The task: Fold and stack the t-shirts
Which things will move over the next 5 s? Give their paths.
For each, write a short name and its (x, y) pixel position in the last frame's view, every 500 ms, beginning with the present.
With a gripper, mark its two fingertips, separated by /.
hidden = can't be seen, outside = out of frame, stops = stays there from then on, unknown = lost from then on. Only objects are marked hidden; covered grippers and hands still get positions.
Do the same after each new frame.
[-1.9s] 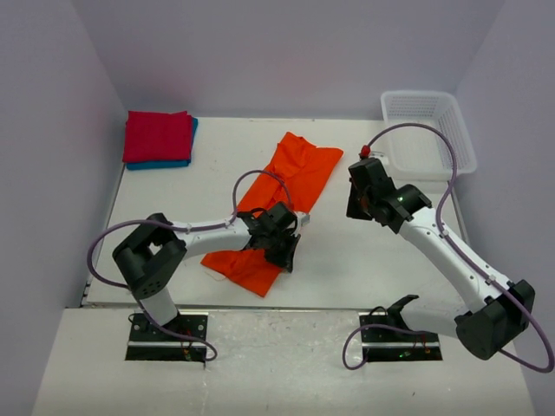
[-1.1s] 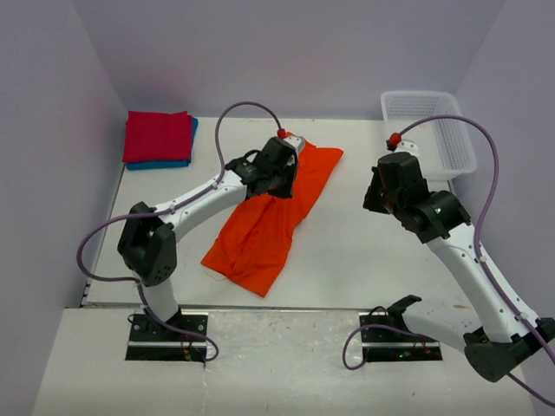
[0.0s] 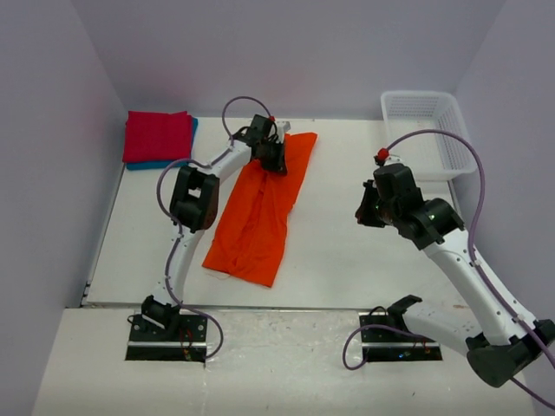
orange t-shirt: (261, 208) (256, 202) (252, 198) (252, 198) (252, 198) (252, 198) (252, 198) (253, 200) (253, 204) (250, 206) (248, 208)
robot's left gripper: (287, 172)/(287, 172) (264, 156)/(264, 156) (258, 155)/(260, 154) (239, 241)/(243, 241) (240, 256)/(246, 256) (245, 261)/(251, 262) (250, 260)/(250, 260) (262, 251)/(262, 251) (244, 266)/(244, 266) (227, 271)/(228, 271) (228, 271)/(235, 269)
robot's right gripper: (356, 213)/(356, 213) (310, 236)/(310, 236) (293, 240)/(301, 240) (301, 246)/(313, 244) (306, 248)/(321, 247) (309, 247)/(324, 245) (311, 248)/(326, 246) (311, 250)/(326, 248) (310, 252)/(326, 250) (309, 256)/(324, 255) (305, 259)/(320, 257)

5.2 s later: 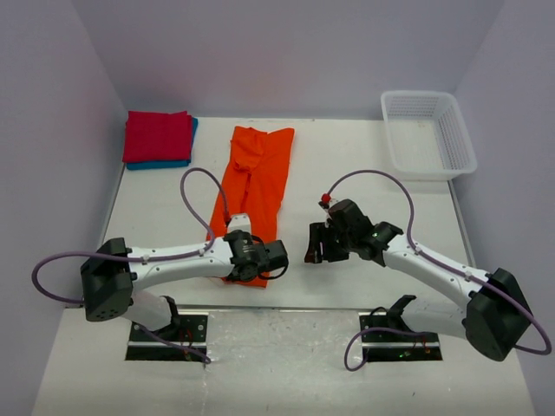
orange t-shirt: (248, 208) (248, 208) (248, 208) (248, 208) (249, 207) (249, 207) (249, 207) (251, 206) (261, 202) (288, 193) (287, 193)
robot's left gripper: (233, 269)/(241, 268) (266, 205)/(266, 205) (280, 173)/(280, 173) (287, 180)/(287, 180) (306, 167)/(306, 167) (298, 171)/(298, 171) (279, 166)/(279, 166) (271, 184)/(271, 184) (281, 184)/(281, 184) (306, 174)/(306, 174) (302, 173)/(308, 175)
robot's right gripper: (305, 259)/(320, 257) (327, 238)/(327, 238) (334, 240)/(334, 240) (336, 240)/(336, 240) (337, 242)/(337, 242) (336, 243)/(336, 243) (336, 244)/(336, 244) (336, 245)/(336, 245) (336, 245)/(336, 245) (332, 250)/(332, 250) (318, 256)/(334, 257)

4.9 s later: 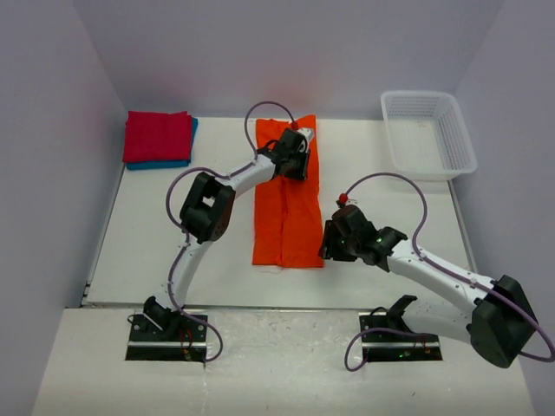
orange t-shirt: (287, 193) (287, 193) (287, 193) (287, 193) (287, 193) (287, 193) (287, 193) (286, 196) (287, 205) (287, 190) (285, 180)
robot's left gripper: (303, 175)/(308, 176) (301, 165)/(308, 167) (274, 172)/(282, 174) (249, 226)/(257, 226) (245, 240)/(256, 241) (247, 256)/(257, 257) (254, 259)/(262, 259) (257, 264)/(257, 264) (258, 267)/(258, 267) (254, 235)/(254, 235) (259, 182)/(259, 182)
robot's right gripper: (319, 253)/(331, 254) (318, 261)/(329, 262) (311, 259)/(320, 261) (314, 259)/(314, 259) (314, 259)/(314, 259) (314, 259)/(314, 259) (315, 260)/(315, 260) (315, 261)/(315, 261) (311, 272)/(311, 272) (315, 233)/(315, 233) (310, 199)/(310, 199)

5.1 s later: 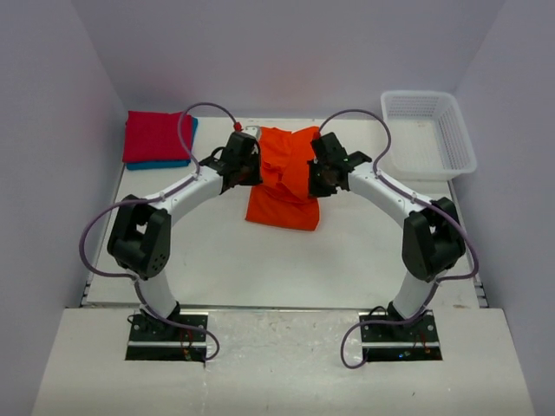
orange t-shirt: (284, 179) (284, 173) (284, 167) stops
robot's left gripper: (260, 179)/(260, 179) (263, 170)/(263, 170) (262, 168)/(262, 168) (258, 167)/(258, 167) (255, 167)/(255, 167) (253, 164)/(253, 164) (250, 165)/(254, 164) (248, 135)/(250, 135) (289, 183)/(289, 183) (278, 191)/(278, 191) (267, 202)/(267, 202)
robot's right gripper: (310, 195)/(310, 195) (309, 178)/(309, 178) (306, 173)/(306, 173) (308, 165)/(308, 165) (307, 166)/(307, 166) (306, 156)/(306, 156) (296, 152)/(313, 153) (317, 150)/(323, 150) (301, 181)/(301, 181) (299, 193)/(299, 193) (302, 209)/(302, 209)

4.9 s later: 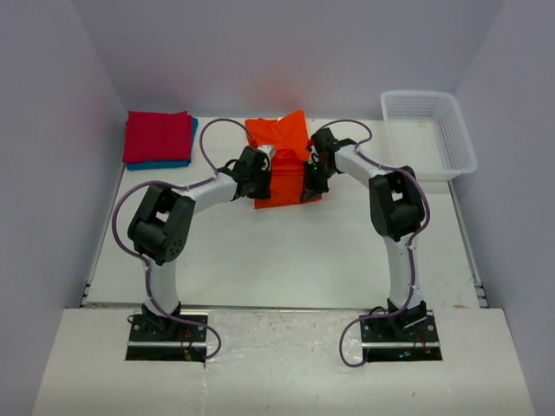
orange t-shirt: (284, 160) (280, 171) (276, 186) (272, 207) stops
robot's left gripper: (270, 195)/(270, 195) (266, 211)/(266, 211) (264, 234)/(264, 234) (258, 258)/(258, 258) (273, 239)/(273, 239) (277, 239)/(277, 239) (274, 227)/(274, 227) (272, 222)/(272, 222) (265, 203)/(265, 203) (264, 175)/(264, 175) (245, 207)/(245, 207)
robot's right gripper: (301, 201)/(301, 201) (303, 213)/(303, 213) (305, 235)/(305, 235) (307, 259)/(307, 259) (300, 236)/(300, 236) (297, 238)/(297, 238) (295, 239)/(295, 239) (294, 239)/(294, 239) (295, 242)/(295, 242) (295, 240)/(295, 240) (295, 218)/(303, 218)

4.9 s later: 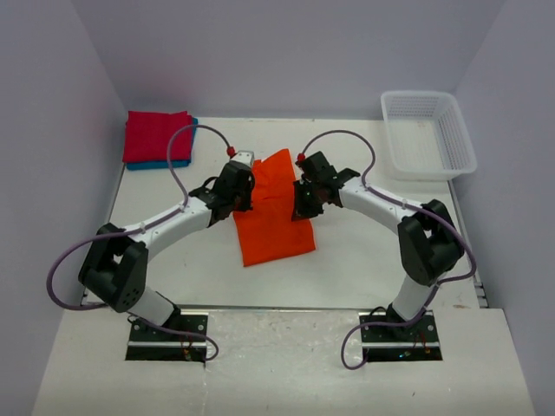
orange t-shirt: (271, 208) (271, 208) (271, 208) (271, 208) (271, 208) (271, 208) (271, 208) (269, 211) (274, 220) (283, 232) (287, 227)
robot's left gripper: (247, 200)/(247, 200) (244, 218)/(244, 218) (243, 229)/(243, 229) (243, 237)/(244, 237) (237, 256)/(245, 254) (238, 264)/(247, 261) (245, 259)/(254, 257) (250, 262)/(250, 262) (252, 270)/(252, 270) (252, 275)/(252, 275) (260, 254)/(260, 254)
robot's right gripper: (293, 218)/(294, 218) (307, 240)/(323, 241) (305, 245)/(314, 246) (304, 244)/(308, 245) (306, 246)/(306, 246) (305, 247)/(305, 247) (305, 247)/(305, 247) (305, 247)/(305, 247) (307, 247)/(307, 247) (318, 268)/(318, 268) (320, 254)/(320, 254)

